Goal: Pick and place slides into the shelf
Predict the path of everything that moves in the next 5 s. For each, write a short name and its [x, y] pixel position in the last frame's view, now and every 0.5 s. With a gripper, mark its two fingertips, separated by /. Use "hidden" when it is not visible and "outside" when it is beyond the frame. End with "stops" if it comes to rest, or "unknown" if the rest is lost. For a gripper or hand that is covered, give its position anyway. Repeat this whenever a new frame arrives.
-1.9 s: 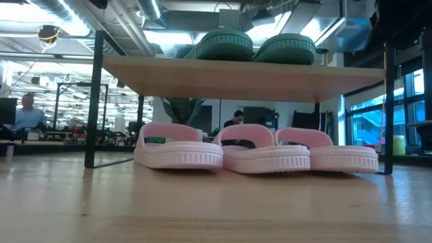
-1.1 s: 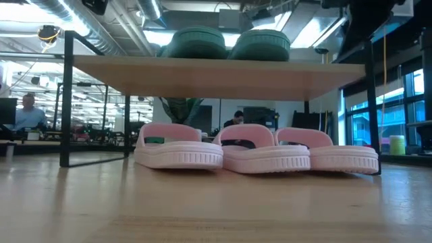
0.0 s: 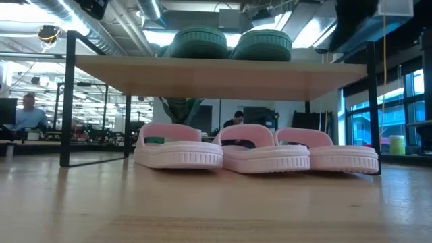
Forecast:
wooden shelf with black frame: [221, 95] [218, 95] [211, 95] [200, 94] [189, 94] stops
green slide: [195, 45] [192, 44] [185, 43] [175, 42] [165, 41] stops
green slide: [261, 47] [258, 47] [250, 46] [239, 45] [228, 43] [226, 43] stops
pink slide: [178, 148] [178, 148] [174, 148] [168, 147] [162, 147] stops
pink slide: [261, 151] [261, 151] [255, 150] [245, 150] [235, 149] stops
pink slide: [326, 151] [326, 151] [320, 151] [310, 151] [300, 151] stops
robot's right gripper: [328, 48]/[330, 50] [331, 69]/[332, 71] [317, 71]/[317, 73] [304, 64]/[305, 68] [303, 41]/[304, 46] outside/[319, 4] outside/[328, 13] [334, 12]/[327, 23] [332, 17]/[326, 27] [330, 21]/[324, 30] [330, 21]/[324, 30]

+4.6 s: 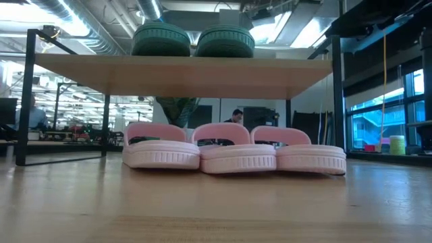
green slide: [161, 41] [161, 41] [161, 41] [161, 41] [161, 41] [161, 41] [161, 41] [161, 41] [161, 41] [163, 44] [167, 50]
pink slide: hidden hidden hidden hidden hidden hidden [66, 57] [59, 74] [50, 110] [55, 140] [62, 145]
robot's left gripper: outside outside outside outside outside outside [41, 21]/[41, 21] [75, 69]/[75, 69] [77, 116]/[77, 116] [96, 120]/[96, 121] [93, 133]/[93, 133]
robot's right gripper: [330, 21]/[324, 30] [330, 21]/[324, 30] [330, 21]/[323, 29] [330, 20]/[323, 29] [330, 20]/[323, 29] [330, 21]/[324, 30] [330, 21]/[323, 29] [335, 33]/[327, 39] stops

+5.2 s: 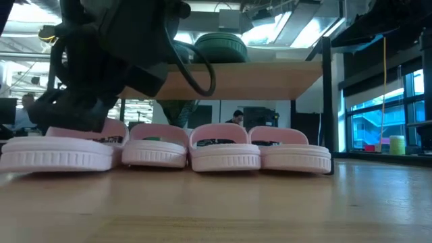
pink slide: [64, 147] [62, 147] [61, 148] [74, 148] [82, 148] [82, 148] [82, 148] [79, 149] [71, 149] [60, 147] [57, 146]
robot's left gripper: [101, 133]/[101, 133] [104, 129]/[101, 134] [102, 127]/[98, 132] [113, 113]/[110, 118] [105, 113]/[99, 123] [132, 49]/[134, 42] [161, 91]/[168, 80] [146, 142]/[153, 137] [108, 164]/[105, 164] [64, 163]/[49, 172] [55, 158]/[35, 170]
robot's right gripper: [335, 34]/[328, 41] [335, 34]/[328, 41] [335, 34]/[328, 41] [335, 34]/[328, 41] [335, 34]/[328, 41] [336, 35]/[329, 42] [340, 44]/[333, 51] [342, 48]/[336, 55] [341, 47]/[335, 54] [340, 43]/[334, 51] [338, 41]/[333, 50]

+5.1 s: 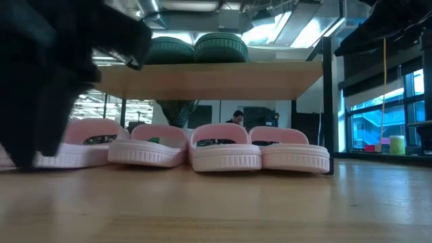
pink slide: [57, 146] [58, 146] [58, 146] [65, 146] [88, 144] [92, 144] stops
robot's left gripper: [49, 156]/[23, 167] outside outside outside [42, 157]/[21, 171] [37, 151]/[14, 164] [83, 46]/[76, 36] [118, 1]/outside [103, 24]/[108, 17] [99, 42]/[104, 36] [102, 19]/[92, 6]
robot's right gripper: [338, 41]/[333, 50] [336, 36]/[331, 46] [335, 35]/[331, 46] [334, 33]/[330, 45] [334, 33]/[330, 45] [333, 34]/[330, 45] [328, 31]/[326, 41] [327, 7]/[323, 17] [328, 7]/[326, 15] [326, 10]/[325, 18] [326, 13]/[325, 20]

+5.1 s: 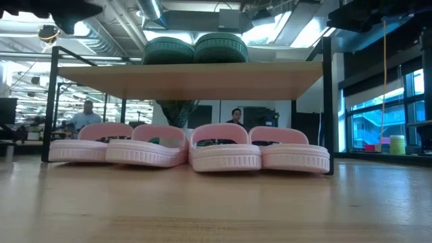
robot's left gripper: [103, 9]/outside [104, 33]/[102, 25] [112, 38]/[112, 31] [113, 53]/[116, 49] [116, 46]/[118, 40] [119, 52]/[121, 46] [120, 56]/[122, 51] [119, 67]/[123, 63] stops
robot's right gripper: [326, 13]/[325, 21] [327, 12]/[325, 20] [327, 12]/[325, 20] [327, 13]/[325, 20] [328, 18]/[325, 26] [328, 18]/[325, 25] [328, 21]/[326, 29] [328, 22]/[326, 29] [315, 34]/[314, 40] [323, 49]/[323, 54] [330, 49]/[331, 54]

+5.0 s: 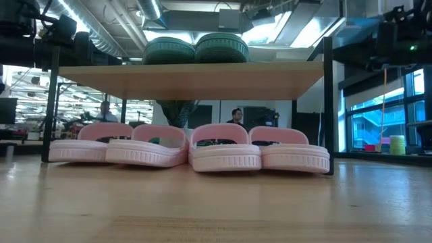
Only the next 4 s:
robot's right gripper: [330, 49]/[331, 54] [327, 59]/[329, 63] [326, 76]/[328, 80] stops

